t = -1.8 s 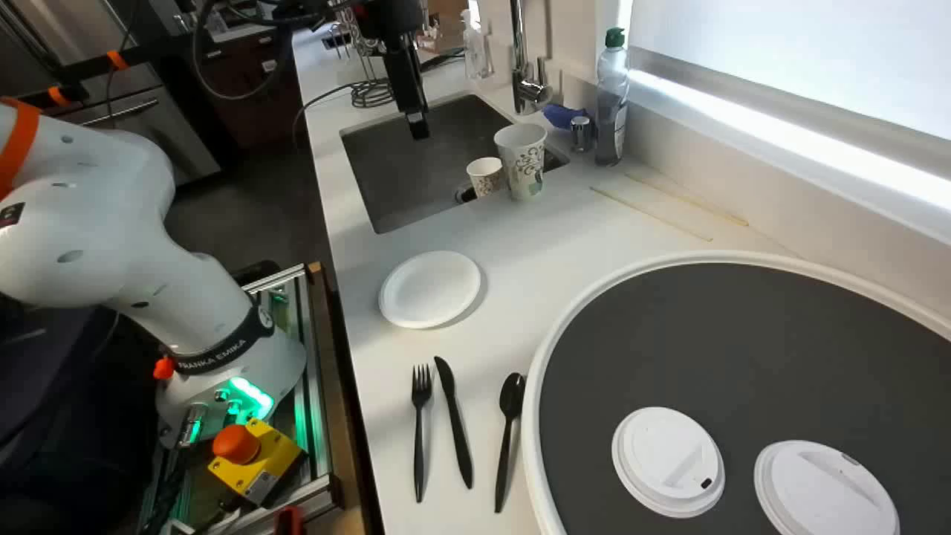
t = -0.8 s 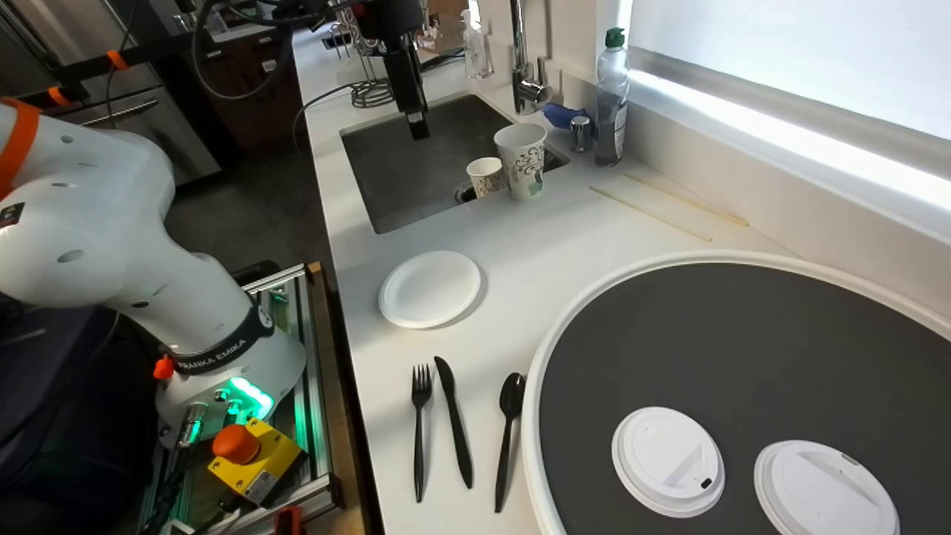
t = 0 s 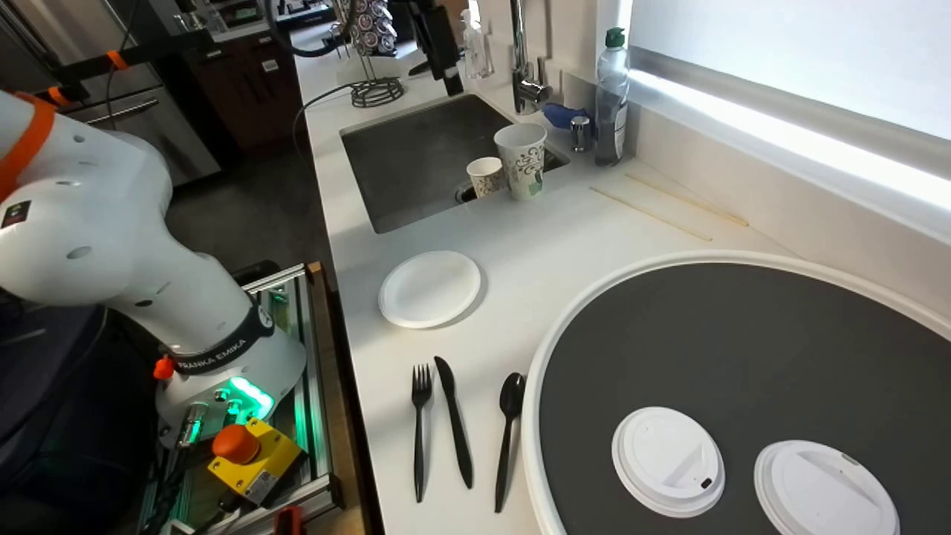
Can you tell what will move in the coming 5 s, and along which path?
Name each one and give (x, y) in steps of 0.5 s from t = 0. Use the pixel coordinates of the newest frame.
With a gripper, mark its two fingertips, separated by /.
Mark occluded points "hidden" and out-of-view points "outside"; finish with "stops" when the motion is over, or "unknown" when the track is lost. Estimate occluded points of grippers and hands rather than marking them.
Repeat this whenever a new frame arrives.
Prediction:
gripper: (456, 95)/(442, 81) (486, 75)/(459, 67) (491, 74)/(464, 66) (485, 83)/(460, 74) (469, 89)/(454, 80) (467, 101)/(455, 90) (467, 103)/(454, 92) (463, 123)/(451, 110) (463, 145)/(452, 129) (464, 151)/(454, 135) (467, 168)/(458, 153)

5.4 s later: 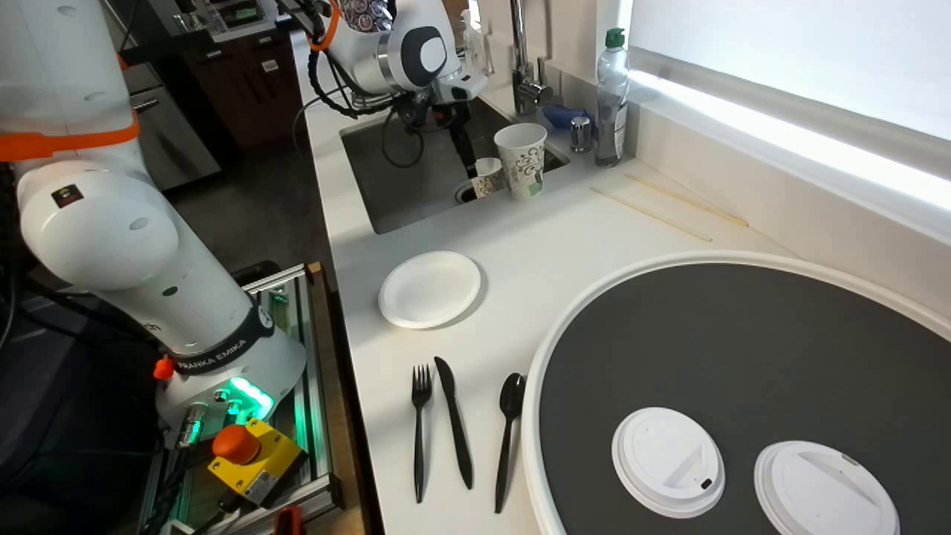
patterned paper cup: (487, 183) (487, 183) (487, 183) (487, 183) (487, 183) (487, 183) (487, 184) (486, 181) (484, 166) (478, 142) (472, 110)
gripper: (474, 176)/(466, 160) (482, 179)/(475, 164) (487, 181)/(481, 166) (488, 184)/(486, 177) (488, 180)/(487, 179) (488, 181)/(487, 179) (486, 186)/(485, 182) (488, 179)/(488, 179) (491, 165)/(490, 164) (482, 132)/(482, 132) (472, 98)/(472, 97)

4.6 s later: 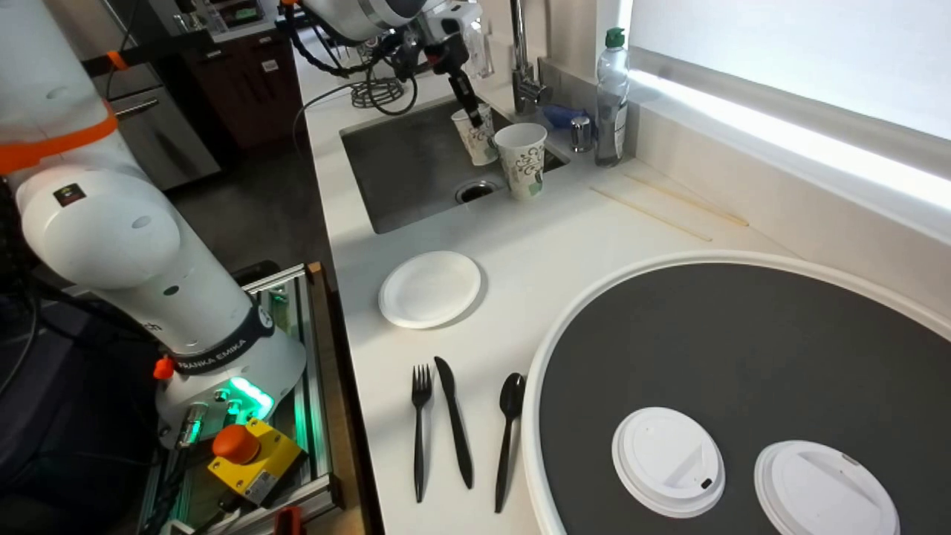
patterned paper cup: (475, 135) (471, 104) (475, 81) (480, 62) (487, 52) (480, 60) (479, 71) (480, 81) (479, 94) (477, 112) (478, 124)
gripper: (479, 125)/(478, 124) (472, 91)/(471, 90) (474, 62)/(473, 61) (477, 46)/(477, 46) (481, 30)/(481, 30) (471, 40)/(471, 40) (470, 43)/(471, 42) (470, 60)/(470, 60) (472, 71)/(472, 71) (471, 88)/(471, 88) (473, 102)/(474, 102)

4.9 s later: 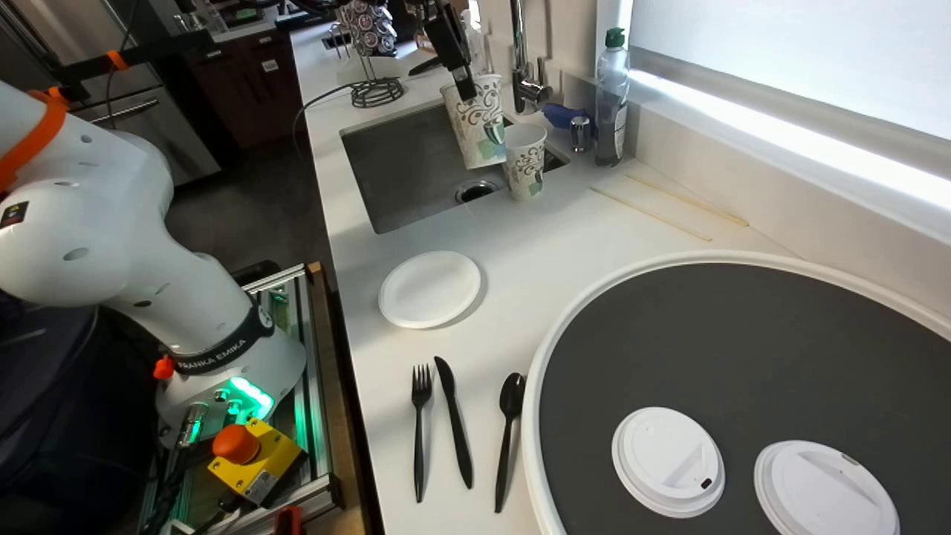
patterned paper cup: (477, 122) (481, 128) (486, 134) (491, 135) (499, 132) (509, 129) (518, 127) (526, 125) (530, 122) (532, 118) (532, 114)
gripper: (472, 98)/(473, 98) (477, 110)/(477, 110) (482, 113)/(482, 113) (491, 109)/(491, 109) (501, 103)/(500, 104) (510, 99)/(510, 99) (521, 96)/(521, 96) (528, 93)/(528, 94) (532, 90)/(532, 91) (533, 86)/(532, 87) (532, 78)/(532, 79)

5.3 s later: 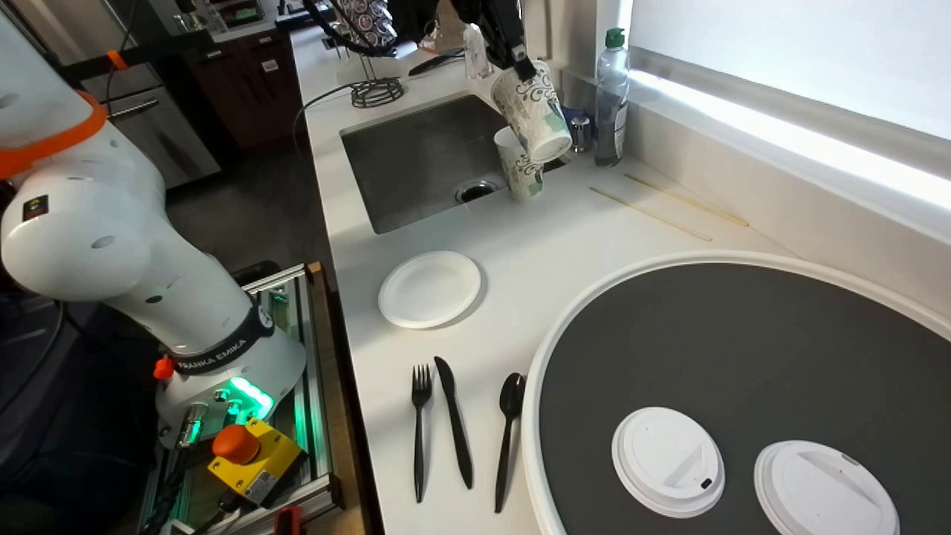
patterned paper cup: (532, 111) (533, 111) (532, 111) (529, 106) (525, 107) (525, 103) (526, 100) (527, 97) stops
gripper: (532, 76)/(532, 77) (534, 76)/(533, 78) (532, 75)/(532, 76) (526, 68)/(526, 69) (523, 71)/(522, 73) (522, 68)/(522, 69) (523, 64)/(522, 66) (524, 60)/(524, 62) stops

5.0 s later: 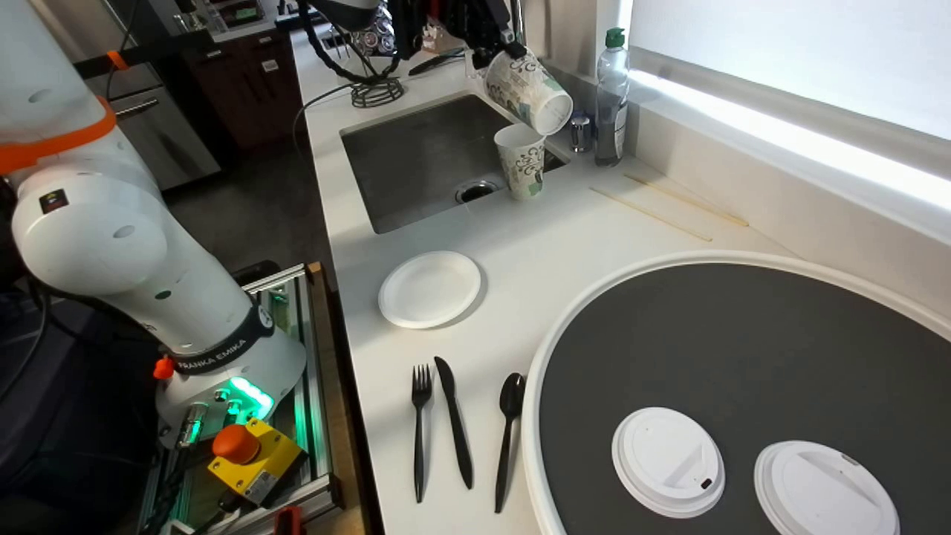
patterned paper cup: (528, 91) (531, 88) (534, 85) (537, 82) (539, 80) (539, 79) (538, 77) stops
gripper: (523, 53)/(523, 55) (525, 50)/(525, 52) (529, 46)/(529, 48) (531, 43)/(530, 45) (532, 41)/(532, 43) (533, 39)/(533, 41) (532, 38)/(531, 40) stops

